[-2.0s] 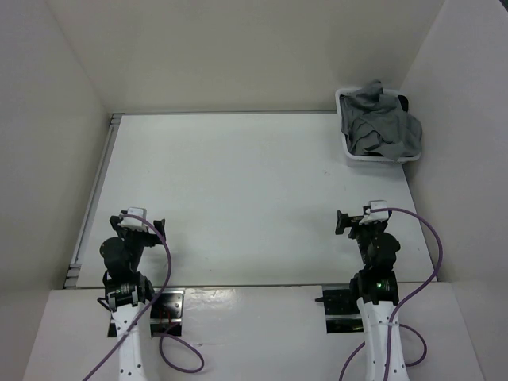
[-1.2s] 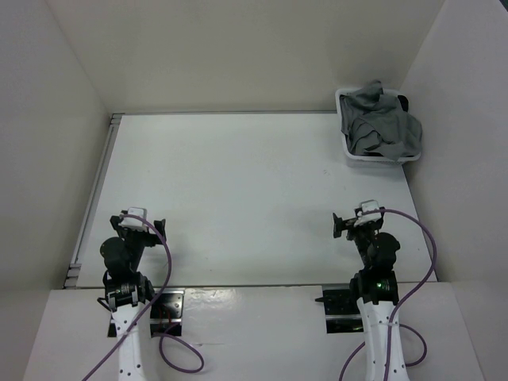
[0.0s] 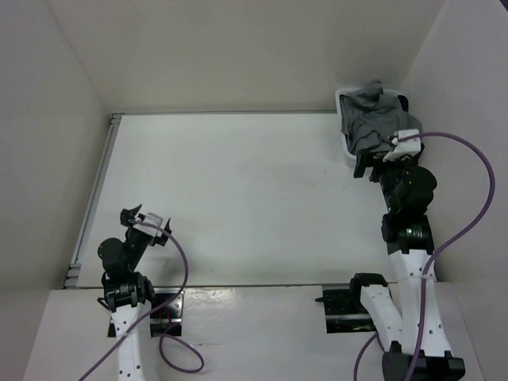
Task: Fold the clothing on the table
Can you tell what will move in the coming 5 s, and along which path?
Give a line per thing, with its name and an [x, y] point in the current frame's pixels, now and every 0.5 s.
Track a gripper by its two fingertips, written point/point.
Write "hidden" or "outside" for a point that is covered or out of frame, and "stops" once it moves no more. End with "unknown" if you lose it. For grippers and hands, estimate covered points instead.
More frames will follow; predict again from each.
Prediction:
robot's left gripper: [144, 205]/[169, 218] [140, 186]/[158, 201] [52, 90]/[98, 99] [96, 131]/[128, 136] [89, 109]/[120, 124] [76, 44]/[105, 69] [102, 62]/[138, 67] [152, 114]/[173, 119] [125, 169]/[152, 172] [141, 181]/[161, 178] [136, 176]/[159, 176]
robot's right gripper: [358, 150]/[392, 147] [342, 136]/[373, 132] [341, 98]/[372, 95] [359, 108]/[389, 104] [354, 135]/[384, 129] [350, 132]/[378, 125] [355, 137]/[383, 133] [368, 142]/[398, 139] [352, 163]/[380, 161] [371, 157]/[401, 158] [362, 148]/[385, 148]

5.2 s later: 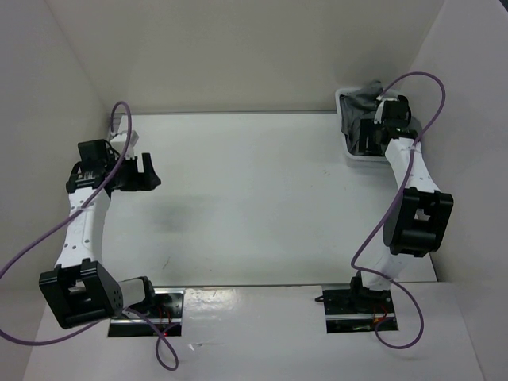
gray pleated skirt: [379, 123] [379, 123] [379, 123] [379, 123] [379, 122] [376, 112] [366, 117] [348, 130] [331, 141] [337, 146] [347, 151]
robot's left gripper: [138, 180]/[160, 181] [138, 181]/[160, 182] [138, 183]/[161, 184] [139, 184]/[161, 184] [139, 185]/[161, 185] [139, 185]/[161, 185] [138, 184]/[160, 184] [135, 175]/[158, 177] [132, 183]/[157, 187] [121, 187]/[149, 192] [114, 188]/[144, 192]
robot's right gripper: [364, 148]/[387, 148] [368, 154]/[390, 154] [369, 155]/[388, 156] [372, 150]/[389, 151] [377, 149]/[378, 149] [385, 114]/[385, 114] [351, 86]/[351, 86] [293, 121]/[293, 121] [287, 142]/[287, 142] [309, 160]/[309, 160] [357, 160]/[357, 160]

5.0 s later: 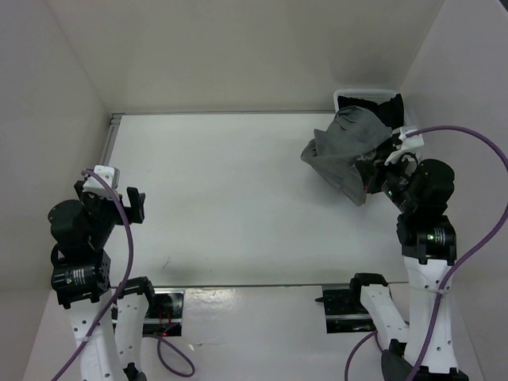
gray pleated skirt: [347, 151] [343, 157] [334, 162] [319, 168] [288, 191] [277, 197] stops
robot's left gripper: [114, 188]/[144, 192] [110, 190]/[142, 193] [109, 190]/[141, 193] [109, 191]/[141, 193] [108, 191]/[141, 193] [110, 190]/[144, 193] [155, 170]/[178, 181] [218, 170]/[236, 185] [245, 160]/[259, 172] [261, 170]/[273, 182] [257, 161]/[270, 172]
robot's right gripper: [357, 160]/[357, 160] [309, 176]/[309, 176] [260, 203]/[260, 203] [235, 220]/[235, 220] [219, 235]/[221, 229] [224, 221]/[235, 196] [309, 172]/[334, 157] [331, 171]/[358, 162] [336, 175]/[362, 167] stops

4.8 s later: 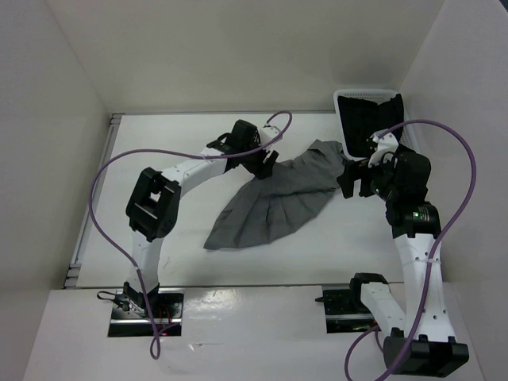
gray pleated skirt: [275, 198] [275, 198] [275, 198] [272, 199] [243, 195] [214, 192] [205, 196] stops
robot's left gripper: [259, 163]/[271, 174] [260, 164]/[271, 174] [267, 168]/[269, 170] [261, 170]/[261, 170] [229, 149]/[229, 149] [209, 164]/[209, 164] [192, 168]/[192, 168] stops
robot's right gripper: [338, 177]/[365, 169] [339, 177]/[366, 169] [340, 178]/[367, 170] [337, 180]/[363, 171] [316, 186]/[336, 176] [279, 202]/[294, 185] [277, 202]/[289, 186] [264, 215]/[273, 198] [267, 215]/[274, 199] [264, 210]/[272, 194] [266, 200]/[268, 197]

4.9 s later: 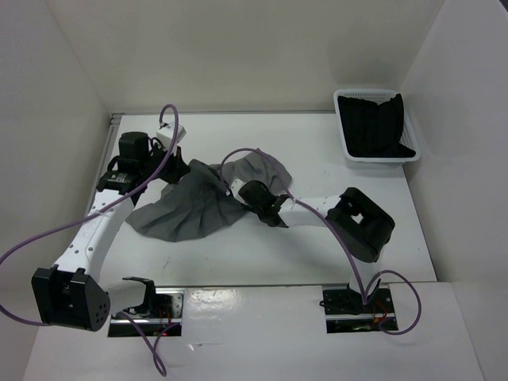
gray pleated skirt: [205, 196] [207, 197] [208, 200] [209, 196] [219, 225] [221, 224] [220, 216] [222, 204] stops
robot's left gripper: [189, 168]/[189, 168] [190, 168]/[190, 168] [170, 153]/[170, 153] [138, 162]/[138, 162] [163, 182]/[163, 182] [176, 170]/[176, 170] [181, 164]/[181, 164] [159, 145]/[179, 148] [143, 132]/[168, 135] [141, 151]/[167, 155] [147, 176]/[171, 179]
robot's right gripper: [265, 204]/[269, 197] [268, 190]/[268, 190] [273, 146]/[273, 146] [297, 145]/[297, 145] [306, 173]/[306, 173] [284, 166]/[284, 166] [274, 160]/[274, 160] [269, 144]/[285, 132] [275, 145]/[295, 134] [283, 199]/[299, 186] [277, 220]/[290, 208]

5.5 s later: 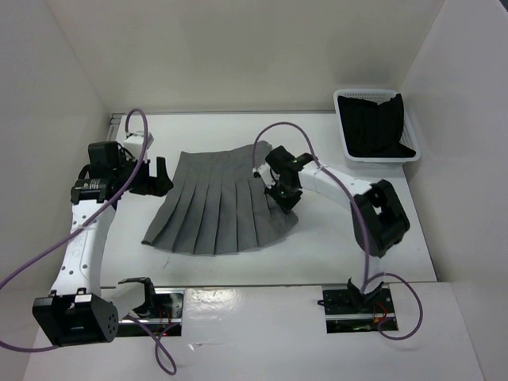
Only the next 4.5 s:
robot's left gripper: [147, 180]/[172, 184] [146, 179]/[171, 184] [147, 172]/[172, 177] [166, 166]/[179, 168] [143, 166]/[168, 170] [128, 180]/[156, 181] stops
robot's right gripper: [285, 212]/[285, 212] [288, 220]/[302, 197] [278, 189]/[296, 171] [265, 183]/[281, 170] [244, 193]/[261, 178] [220, 191]/[239, 177] [218, 191]/[238, 179] [221, 181]/[243, 171] [225, 185]/[247, 177] [228, 188]/[249, 179]

